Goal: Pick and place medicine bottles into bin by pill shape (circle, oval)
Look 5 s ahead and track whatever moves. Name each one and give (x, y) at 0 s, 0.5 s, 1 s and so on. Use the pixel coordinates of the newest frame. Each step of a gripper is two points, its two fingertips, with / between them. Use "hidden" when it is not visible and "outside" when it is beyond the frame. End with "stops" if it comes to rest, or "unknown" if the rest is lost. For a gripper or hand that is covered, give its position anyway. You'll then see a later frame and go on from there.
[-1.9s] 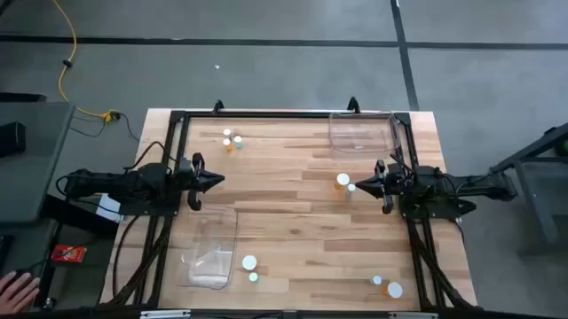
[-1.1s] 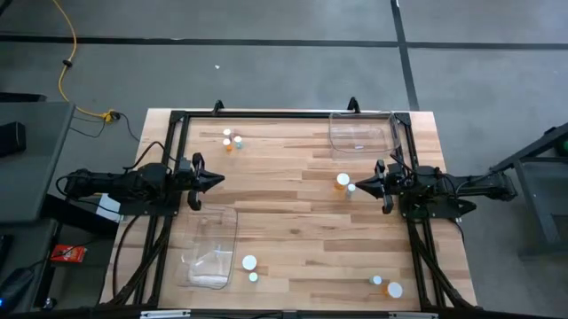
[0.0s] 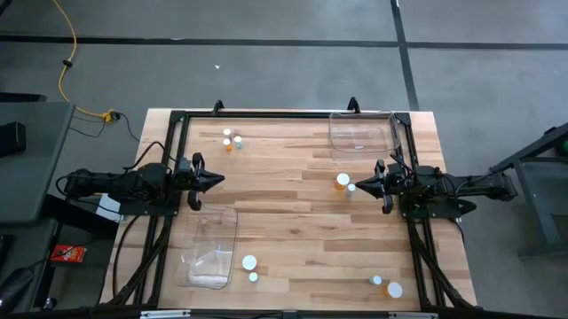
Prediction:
robot's left gripper: (225, 179)/(225, 179) (212, 160)/(212, 160) (223, 130)/(230, 136) (215, 128)/(228, 131) (215, 136)/(229, 140) (219, 139)/(232, 143) (220, 140)/(231, 142) (221, 140)/(232, 142) (221, 142)/(232, 144) (223, 142)/(229, 142) (220, 143)/(225, 145)

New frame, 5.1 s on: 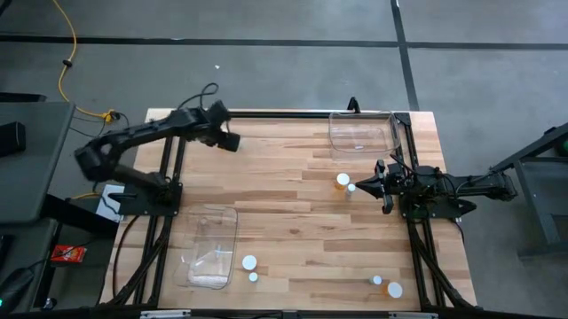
small orange medicine bottle: hidden (241, 147) (252, 162) (253, 167) (253, 167) (253, 166) (242, 180) (204, 226) hidden hidden hidden
robot's left gripper: (219, 141)/(224, 143) (234, 139)/(236, 143) (247, 159)/(248, 163) (248, 163)/(247, 168) (248, 162)/(247, 168) (247, 161)/(247, 167) (244, 173)/(242, 179) (200, 230)/(197, 237) (202, 226)/(200, 233) (205, 225)/(203, 232) (206, 224)/(204, 230)
robot's right gripper: (355, 185)/(355, 185) (355, 185)/(355, 185) (355, 184)/(355, 184) (374, 154)/(374, 154) (340, 163)/(340, 163) (321, 174)/(321, 174) (321, 172)/(321, 172) (321, 171)/(321, 171) stops

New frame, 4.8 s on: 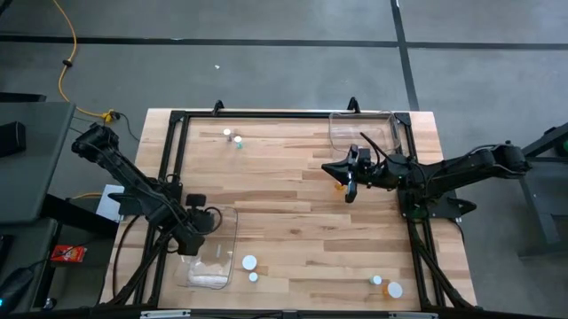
robot's left gripper: (205, 224)/(204, 231) (206, 224)/(204, 231) (206, 223)/(204, 232) (206, 227)/(203, 239) (228, 160)/(231, 172) (242, 159)/(244, 169) (243, 162)/(244, 173) (243, 150)/(246, 160) (236, 126)/(244, 132) (237, 138)/(245, 143) (236, 135)/(244, 140)

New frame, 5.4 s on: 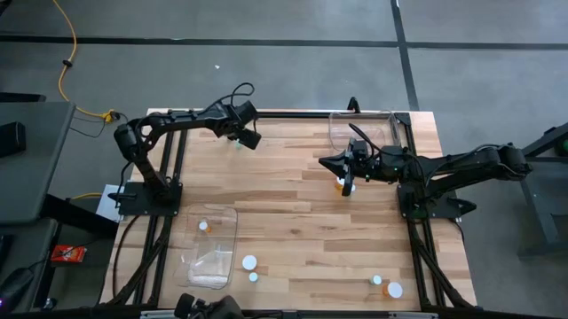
small teal medicine bottle: (238, 143) (238, 143) (238, 143) (238, 143) (238, 143) hidden (277, 161) (279, 176) (275, 179) hidden hidden
robot's left gripper: (235, 134)/(243, 138) (235, 136)/(243, 140) (234, 139)/(242, 143) (236, 138)/(244, 142) (237, 137)/(241, 140) (251, 130)/(255, 133) (273, 159)/(276, 165) (279, 168)/(280, 174) (249, 190)/(248, 198) (218, 228)/(216, 236) (214, 228)/(213, 234)
robot's right gripper: (318, 161)/(318, 160) (318, 161)/(318, 161) (318, 161)/(318, 161) (318, 161)/(318, 161) (318, 161)/(318, 161) (318, 161)/(318, 161) (318, 169)/(318, 169) stops

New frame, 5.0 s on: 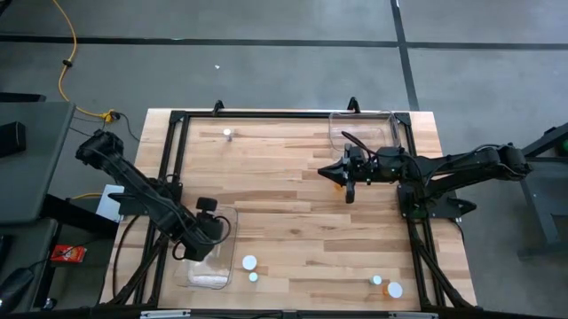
robot's left gripper: (214, 228)/(213, 234) (212, 228)/(211, 235) (213, 227)/(210, 237) (225, 197)/(224, 209) (234, 151)/(236, 159) (240, 162)/(240, 166) stops
robot's right gripper: (318, 171)/(318, 171) (318, 172)/(318, 172) (318, 172)/(318, 172) (318, 171)/(318, 171) (318, 169)/(318, 169) (318, 168)/(318, 168) (325, 167)/(332, 158) (331, 181)/(343, 173) (337, 179)/(350, 172) (335, 183)/(348, 176) (337, 183)/(347, 177)

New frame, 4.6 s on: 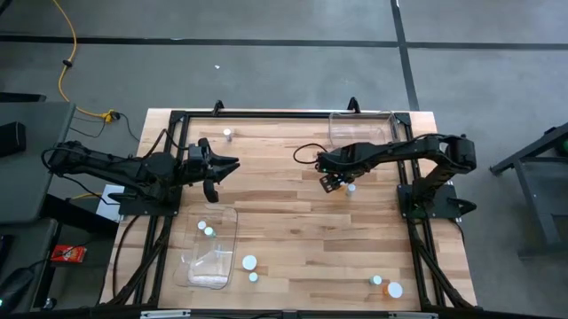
large orange medicine bottle: (342, 182) (342, 182) (324, 174) (305, 167) (317, 156) hidden hidden (371, 131) stops
robot's left gripper: (239, 160)/(240, 164) (239, 158)/(239, 162) (233, 156)/(234, 159) (246, 169)/(247, 173) (247, 171)/(247, 174) (247, 167)/(248, 170) (247, 166)/(248, 169) (247, 166)/(248, 169) (247, 166)/(248, 169) (247, 166)/(248, 169) (248, 159)/(248, 162)
robot's right gripper: (335, 183)/(348, 176) (338, 182)/(347, 177) (317, 169)/(322, 162) (307, 169)/(309, 160) (317, 161)/(320, 152) (364, 134)/(374, 130) (367, 126)/(377, 124) (365, 130)/(375, 128) (363, 130)/(376, 127) (350, 112)/(361, 108) (332, 155)/(334, 145)

